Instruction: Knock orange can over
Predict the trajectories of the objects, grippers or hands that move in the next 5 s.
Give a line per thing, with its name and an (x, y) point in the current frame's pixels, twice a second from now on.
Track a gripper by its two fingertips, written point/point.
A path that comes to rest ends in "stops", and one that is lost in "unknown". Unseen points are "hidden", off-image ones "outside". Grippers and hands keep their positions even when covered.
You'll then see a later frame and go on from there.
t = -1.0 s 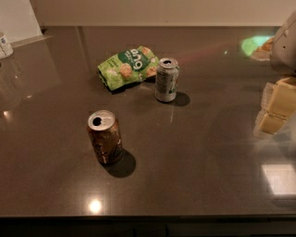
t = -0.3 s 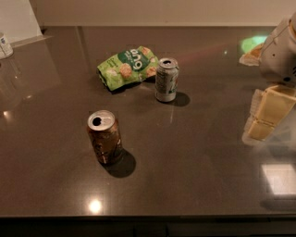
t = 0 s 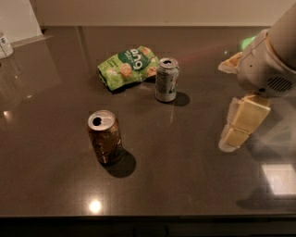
orange soda can: (105, 137) (105, 137) (105, 137) (105, 137) (105, 137) (106, 135) (106, 129) (114, 117) (125, 103) (144, 106) (159, 109)
robot gripper: (224, 149)/(220, 68) (188, 153)/(186, 76) (158, 161)/(157, 84) (133, 170)/(131, 93) (115, 172)/(115, 97) (107, 155)/(109, 106) (105, 138)/(105, 117) (113, 127)/(112, 106) (125, 112)/(123, 93) (146, 117)/(142, 97) (161, 121)/(157, 101)

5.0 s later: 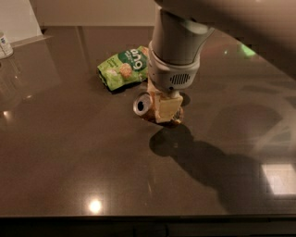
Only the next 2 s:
orange soda can: (159, 109) (164, 112) (166, 116) (164, 133) (171, 149)
robot gripper: (161, 121)/(157, 101) (167, 124)/(162, 104) (170, 128)/(165, 108) (175, 143)/(164, 102) (177, 150)/(164, 101)

